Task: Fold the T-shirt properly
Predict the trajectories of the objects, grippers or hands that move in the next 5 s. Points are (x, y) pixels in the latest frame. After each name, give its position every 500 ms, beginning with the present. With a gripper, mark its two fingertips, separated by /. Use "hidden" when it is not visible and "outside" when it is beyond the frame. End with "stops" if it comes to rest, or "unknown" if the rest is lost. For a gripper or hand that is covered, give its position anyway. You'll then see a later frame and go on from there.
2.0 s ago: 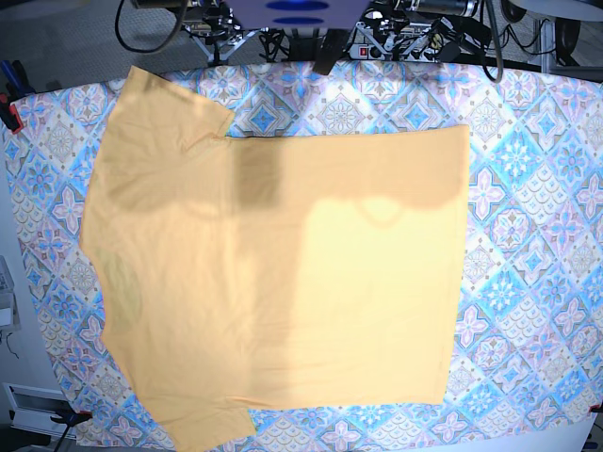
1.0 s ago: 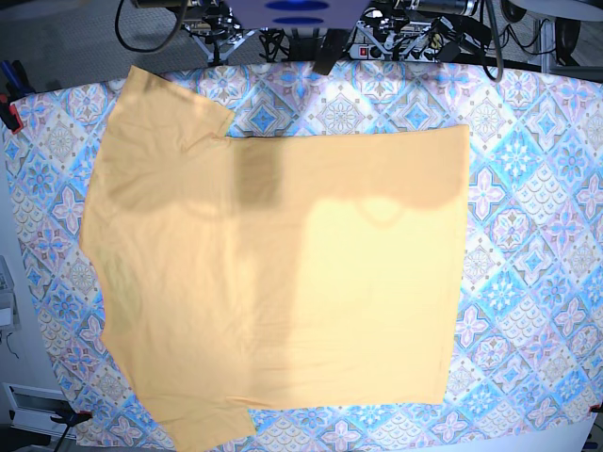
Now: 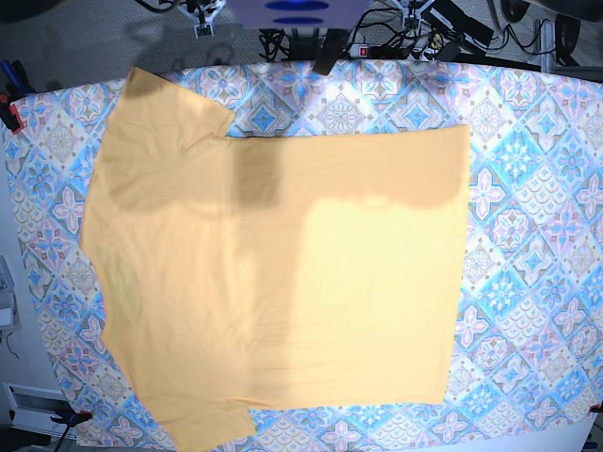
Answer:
robot's left gripper: outside outside outside (422, 35)/(421, 34) (420, 78)/(419, 78) (425, 119)/(419, 121) (445, 122)/(440, 129) (447, 118)/(443, 128) (444, 120)/(441, 137) (444, 130)/(442, 148) (442, 139)/(441, 150)
robot's right gripper: outside outside outside (121, 15)/(121, 15) (92, 44)/(92, 44) (90, 63)/(90, 63) (90, 73)/(90, 73) stops

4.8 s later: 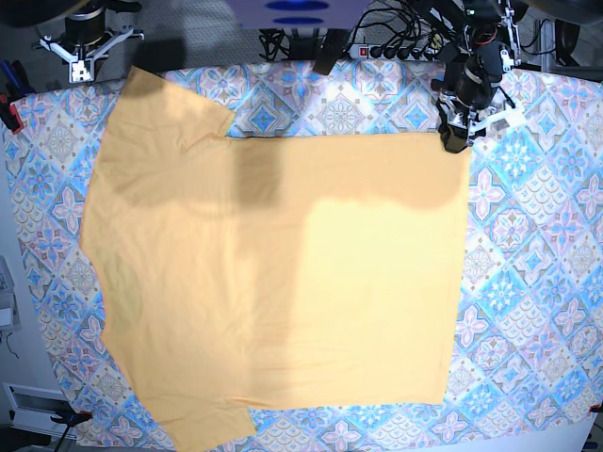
yellow T-shirt: (267, 265) (267, 264) (268, 262) (269, 261) (269, 261) (269, 261) (269, 261) (271, 259) (274, 256) (276, 253) (277, 251)
robot's left gripper: (443, 139)/(442, 149) (440, 140)/(440, 141) (439, 132)/(439, 133) (443, 133)/(443, 134) (444, 134)/(443, 135) (443, 136)/(443, 137) (443, 134)/(443, 135) (443, 134)/(443, 135) (443, 134)/(443, 135) (448, 114)/(448, 115) (450, 115)/(450, 115)
robot's right gripper: (90, 73)/(90, 73) (90, 75)/(90, 75) (93, 77)/(87, 77) (147, 67)/(133, 70) (151, 56)/(138, 59) (131, 61)/(114, 66) (153, 56)/(136, 61) (150, 61)/(134, 66) (140, 63)/(139, 64) (136, 47)/(136, 47) (130, 57)/(114, 61)

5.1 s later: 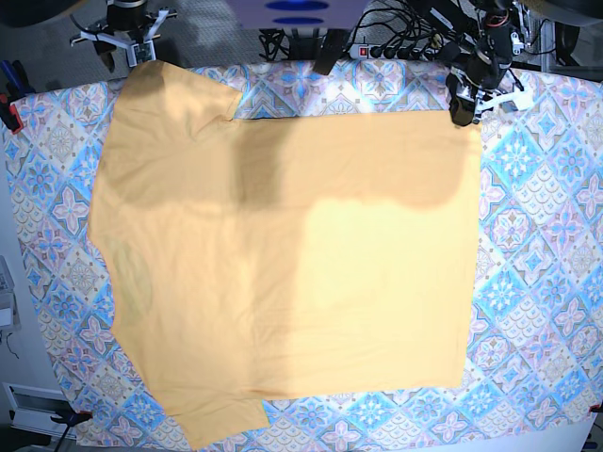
robot's right gripper: (130, 57)/(111, 61) (148, 54)/(129, 59) (137, 60)/(119, 65) (137, 70)/(118, 74) (139, 62)/(120, 67) (160, 45)/(141, 51) (160, 56)/(142, 62) (160, 47)/(142, 53) (159, 59)/(141, 65) (150, 61)/(149, 62) (136, 52)/(135, 52)

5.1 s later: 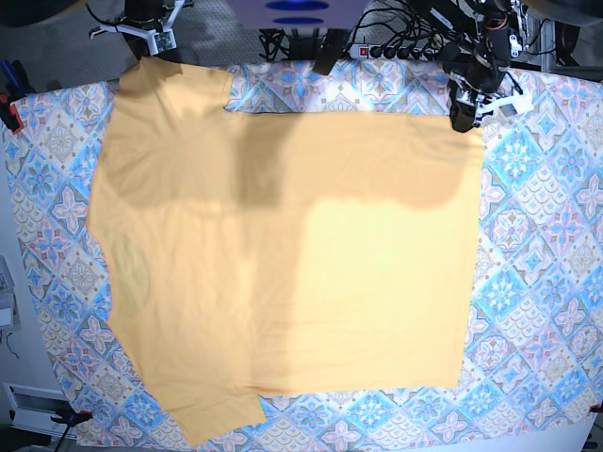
yellow T-shirt: (275, 249) (272, 242) (274, 228) (286, 222) (291, 227) (292, 239) (292, 250) (293, 256) stops
robot's left gripper: (447, 118)/(447, 119) (442, 95)/(442, 96) (442, 69)/(441, 70) (464, 73)/(464, 74) (464, 108)/(463, 109) (467, 144)/(466, 144) (470, 181)/(469, 182) (472, 210)/(472, 210) (473, 215)/(473, 216) (470, 206)/(470, 208) (470, 188)/(467, 200)
robot's right gripper: (134, 50)/(133, 51) (132, 43)/(131, 44) (125, 37)/(124, 38) (111, 49)/(110, 49) (109, 93)/(107, 93) (109, 134)/(108, 134) (110, 186)/(109, 187) (130, 210)/(128, 210) (128, 238)/(127, 238) (144, 239)/(135, 242) (146, 230)/(131, 235)

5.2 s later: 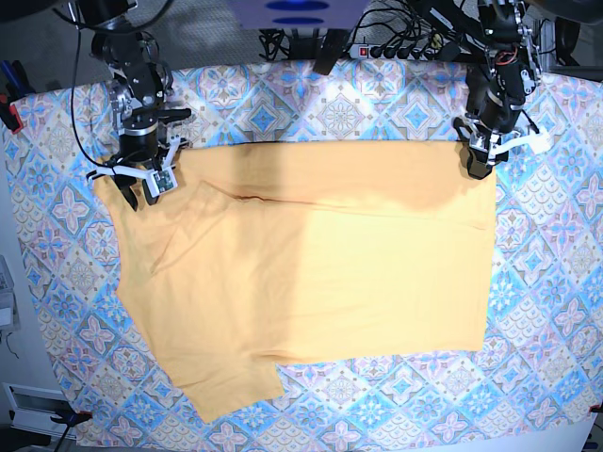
robot's left gripper: (469, 168)/(466, 180) (468, 145)/(466, 156) (462, 150)/(462, 162) (462, 163)/(462, 164) stops
robot's right gripper: (146, 198)/(131, 203) (141, 167)/(125, 172) (140, 154)/(125, 159) (140, 135)/(125, 141) (137, 158)/(119, 163) (141, 159)/(125, 156) (125, 165)/(115, 155) (131, 153)/(122, 143) (133, 165)/(124, 154) (135, 170)/(127, 159) (136, 170)/(125, 147)

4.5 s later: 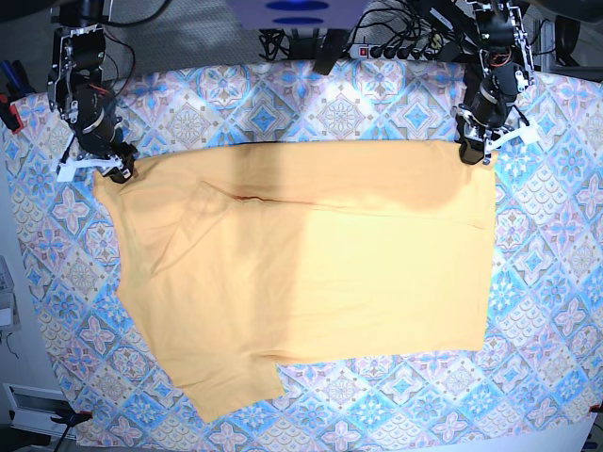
yellow T-shirt: (293, 260) (293, 260) (293, 260) (293, 260) (293, 260) (293, 260) (292, 258) (287, 241) (281, 225) (277, 209) (277, 198)
robot's left gripper: (458, 162)/(458, 163) (458, 162)/(458, 163) (458, 162)/(458, 163) (458, 162)/(458, 163) (458, 162)/(458, 162) (458, 162)/(458, 162) (458, 162)/(458, 163) (458, 162)/(457, 162) (453, 134)/(453, 134) (450, 98)/(450, 99) (450, 80)/(450, 80)
robot's right gripper: (135, 170)/(127, 159) (138, 171)/(127, 149) (133, 167)/(121, 141) (147, 188)/(135, 163) (151, 178)/(140, 152) (140, 179)/(131, 153) (139, 186)/(131, 160) (140, 161)/(140, 160) (120, 129)/(120, 128) (108, 102)/(108, 101) (108, 97)/(108, 96)

